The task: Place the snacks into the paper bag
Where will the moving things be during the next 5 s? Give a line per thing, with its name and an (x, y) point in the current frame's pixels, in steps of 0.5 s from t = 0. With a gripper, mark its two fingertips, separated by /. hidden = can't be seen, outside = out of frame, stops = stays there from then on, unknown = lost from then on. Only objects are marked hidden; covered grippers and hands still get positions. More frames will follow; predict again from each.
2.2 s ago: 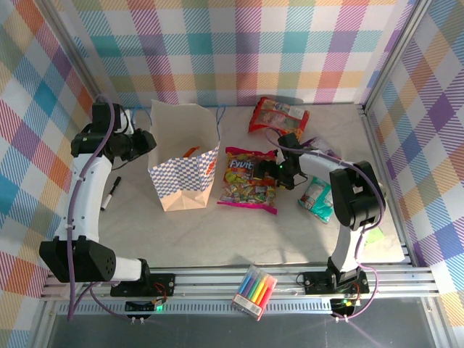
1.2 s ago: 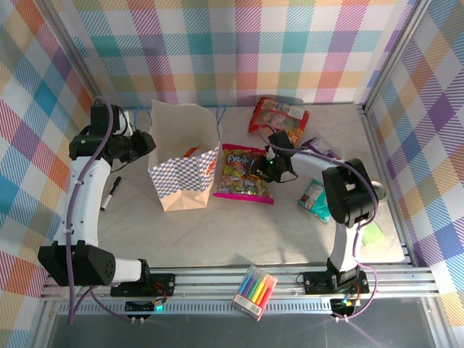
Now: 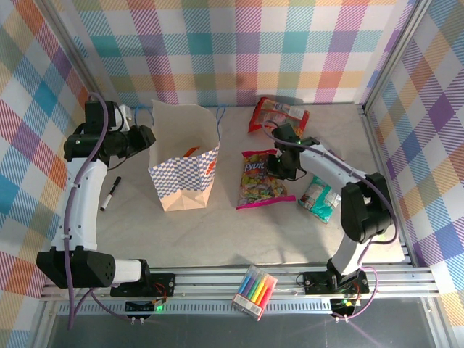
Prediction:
pink fruit candy bag: (263, 178) (275, 164) (278, 147) (274, 133) (259, 122) (237, 112) (214, 101) (194, 102) (188, 101) (187, 105) (186, 116)
robot's left gripper: (143, 143)/(151, 138) (145, 144)/(154, 138) (147, 144)/(154, 139) (150, 143)/(155, 140) stops
robot's right gripper: (270, 174)/(272, 175) (276, 161)/(277, 162) (274, 143)/(275, 143) (275, 136)/(275, 136) (265, 122)/(265, 122) (233, 110)/(234, 110) (216, 100)/(217, 100) (196, 99)/(197, 99) (189, 100)/(189, 100) (186, 102)/(187, 102) (186, 113)/(187, 113)

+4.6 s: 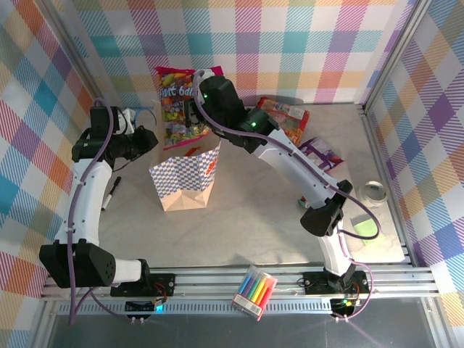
pink fruit candy bag: (187, 106) (186, 118) (186, 130) (184, 137) (182, 141) (180, 141) (179, 143) (181, 149) (181, 152) stops
robot's right gripper: (186, 104)/(187, 104) (186, 116)/(186, 116) (186, 127)/(186, 127) (183, 134)/(183, 134) (180, 136)/(181, 136) (176, 137)/(176, 137) (173, 139)/(173, 139) (172, 145)/(172, 145) (177, 155)/(177, 155) (176, 150)/(187, 152) (178, 135)/(189, 136)

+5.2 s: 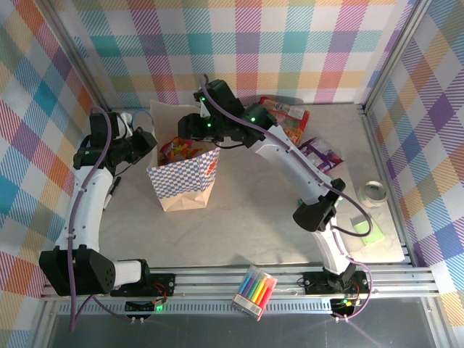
pink fruit candy bag: (179, 154) (179, 154) (179, 154) (180, 153) (182, 153) (183, 152) (188, 152) (194, 152) (199, 152) stops
checkered paper bag: (183, 157) (183, 157) (183, 157) (185, 157) (187, 157) (190, 157) (196, 157) (203, 157) (208, 157) stops
robot's left gripper: (153, 143)/(155, 141) (152, 143)/(153, 142) (151, 143)/(153, 142) (151, 145)/(155, 141) (155, 148)/(163, 142) (153, 152)/(161, 146) (154, 152)/(162, 145) (166, 149)/(175, 144) (164, 148)/(174, 143) (163, 148)/(172, 145) (164, 144)/(171, 141)
robot's right gripper: (181, 132)/(194, 133) (201, 131)/(216, 130) (213, 126)/(231, 124) (224, 126)/(224, 126) (228, 126)/(228, 126) (235, 124)/(235, 124) (246, 124)/(246, 124) (255, 129)/(255, 129) (255, 130)/(257, 130) (255, 128)/(271, 127) (286, 125)/(309, 130)

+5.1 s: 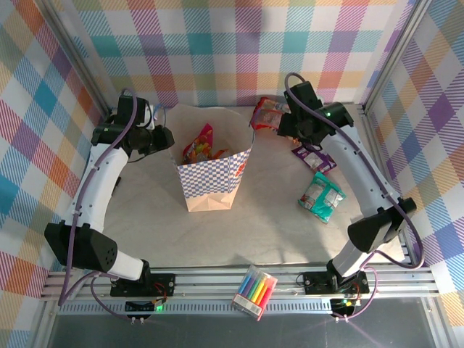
teal snack packet: (322, 197) (322, 197) (322, 197) (322, 197) (322, 197) (322, 197) (319, 196) (314, 196) stops
robot's right gripper: (288, 128)/(313, 134) (317, 157)/(340, 173) (316, 183)/(338, 200) (314, 189)/(333, 207) (316, 197)/(333, 215) (321, 198)/(334, 213) (316, 197)/(327, 210) (298, 194)/(310, 206) (304, 191)/(321, 211) (306, 196)/(322, 216) (307, 191)/(319, 209)

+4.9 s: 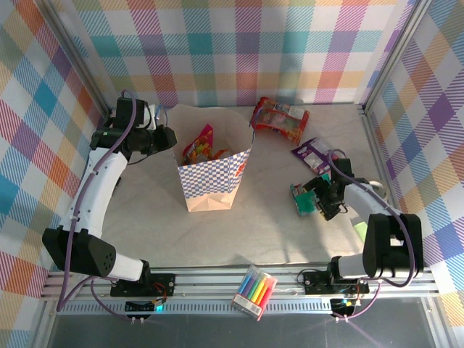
teal snack packet: (313, 194) (310, 192) (307, 190) (306, 187) (310, 185) (310, 167) (308, 148) (298, 132) (277, 118) (256, 110) (245, 105)
robot's right gripper: (307, 191)/(321, 211) (307, 193)/(317, 209) (305, 194)/(312, 203) (302, 192)/(307, 196) (309, 192)/(313, 195) (311, 174)/(315, 176) (308, 155)/(312, 157) (300, 140)/(304, 141) (278, 125)/(283, 125) (254, 117)/(259, 117) (247, 115)/(252, 114)

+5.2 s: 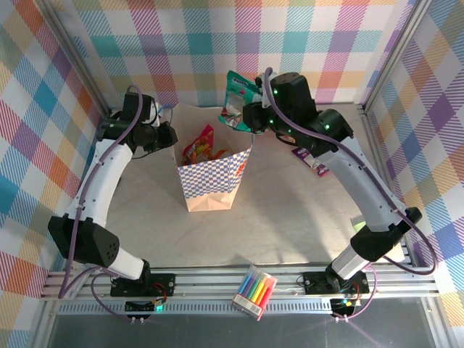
teal snack packet: (243, 103) (229, 110) (216, 117) (207, 126) (204, 134) (203, 141) (206, 146) (210, 151) (212, 154) stops
robot's right gripper: (245, 112)/(250, 111) (223, 111)/(227, 110) (214, 119)/(218, 118) (209, 133)/(213, 131) (207, 139)/(211, 138) (206, 149)/(211, 147) (209, 151)/(215, 149) (210, 147)/(217, 145) (219, 137)/(230, 133) (226, 131)/(238, 127) (241, 130)/(255, 126)

